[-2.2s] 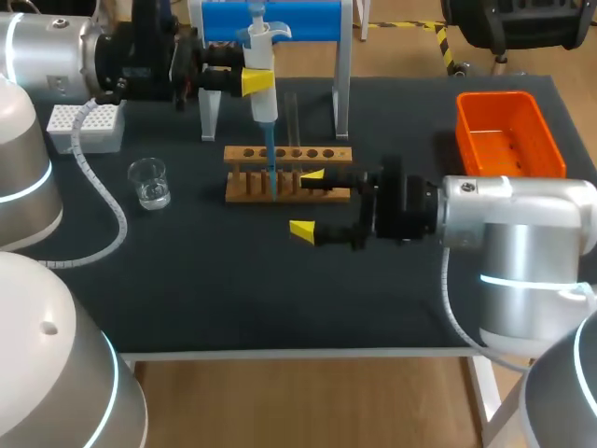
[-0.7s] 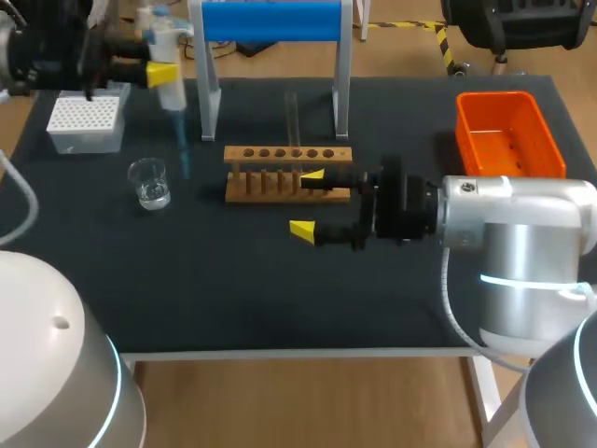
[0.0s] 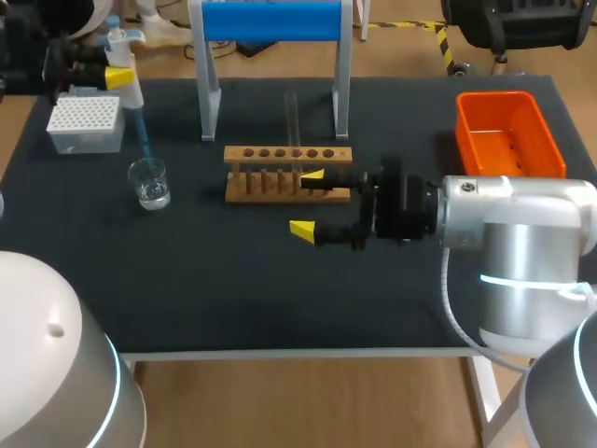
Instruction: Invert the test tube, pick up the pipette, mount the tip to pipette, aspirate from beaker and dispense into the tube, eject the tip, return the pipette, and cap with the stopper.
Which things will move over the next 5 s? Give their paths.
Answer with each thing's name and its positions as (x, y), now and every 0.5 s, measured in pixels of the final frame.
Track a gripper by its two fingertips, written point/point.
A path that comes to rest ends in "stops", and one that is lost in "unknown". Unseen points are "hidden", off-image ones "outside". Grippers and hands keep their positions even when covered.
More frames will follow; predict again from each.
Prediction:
robot's right gripper: (287, 224)/(295, 184) (287, 224)/(295, 184) (287, 224)/(295, 184) (287, 224)/(295, 184) (279, 229)/(288, 188) (236, 235)/(251, 194) (199, 234)/(220, 195) (175, 222)/(200, 185) (177, 213)/(206, 178) stops

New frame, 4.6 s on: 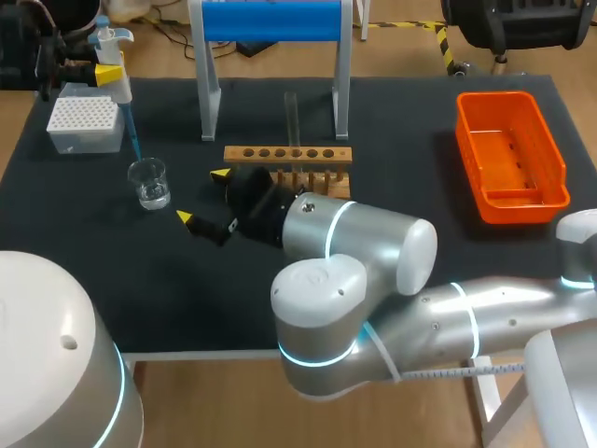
white pipette with blue tip: (122, 90) (122, 90) (125, 99) (128, 108) (131, 118) (133, 124) (133, 129) stops
robot's left gripper: (123, 58)/(122, 68) (123, 58)/(122, 68) (127, 63)/(127, 74) (132, 76)/(131, 86) (133, 89)/(133, 98) (135, 96)/(134, 105) (135, 101)/(135, 110) stops
robot's right gripper: (178, 213)/(208, 178) (178, 213)/(208, 178) (178, 213)/(208, 178) (178, 213)/(208, 178) (178, 213)/(208, 178) (178, 213)/(208, 178) (178, 213)/(208, 178) (178, 213)/(208, 178) (176, 201)/(205, 164) (204, 163)/(235, 124) (211, 109)/(240, 71)

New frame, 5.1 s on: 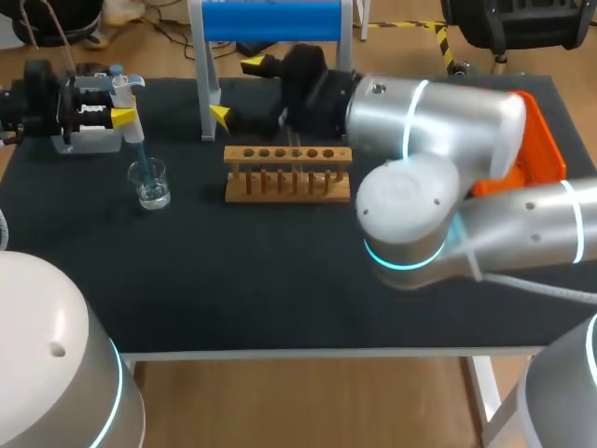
robot's right gripper: (209, 107)/(236, 68) (201, 89)/(220, 48) (197, 82)/(206, 37) (193, 79)/(200, 35) (194, 71)/(199, 44) (191, 57)/(191, 57) (161, 53)/(161, 53) (131, 58)/(131, 58) (114, 57)/(114, 57) (110, 60)/(110, 60) (108, 61)/(108, 61)

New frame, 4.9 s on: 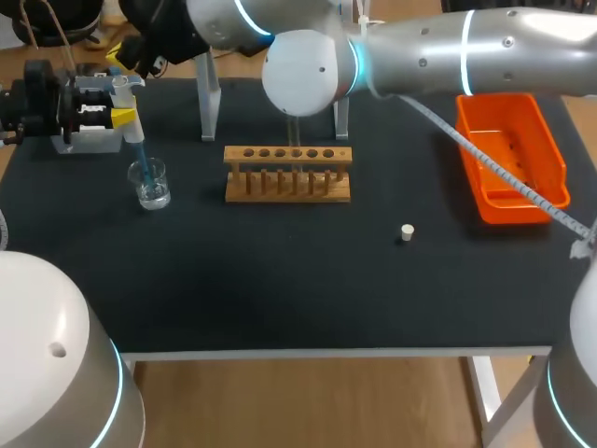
robot's right gripper: (109, 61)/(109, 61) (107, 66)/(107, 66) (109, 72)/(109, 72) (113, 77)/(113, 77) (118, 43)/(118, 43) (155, 33)/(155, 33) (214, 31)/(214, 31) (278, 45)/(278, 45) (313, 72)/(318, 46) (322, 108)/(323, 70) (320, 115)/(321, 77)

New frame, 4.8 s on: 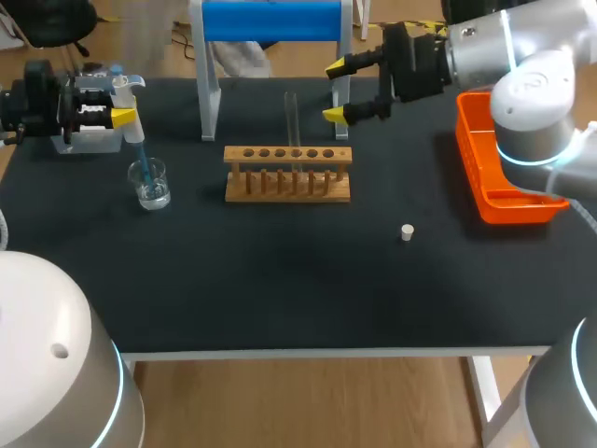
robot's right gripper: (321, 114)/(323, 77) (320, 114)/(322, 77) (318, 118)/(320, 81) (317, 114)/(318, 77) (311, 117)/(311, 83) (299, 128)/(297, 94) (295, 133)/(289, 101) (288, 129)/(283, 98) (282, 135)/(280, 103) (280, 141)/(276, 108) (280, 139)/(274, 107)

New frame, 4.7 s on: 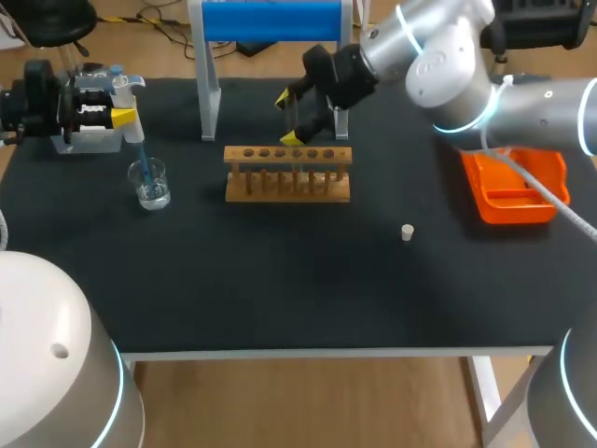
white pipette with blue tip: (133, 130) (133, 130) (133, 130) (133, 130) (133, 130) (134, 114) (139, 83) (185, 27) (252, 2) (299, 2) (300, 2)
robot's left gripper: (135, 101)/(135, 111) (135, 101)/(135, 111) (135, 101)/(135, 111) (135, 101)/(135, 111) (135, 101)/(135, 111) (136, 83)/(136, 94) (141, 52)/(141, 63) outside outside outside outside

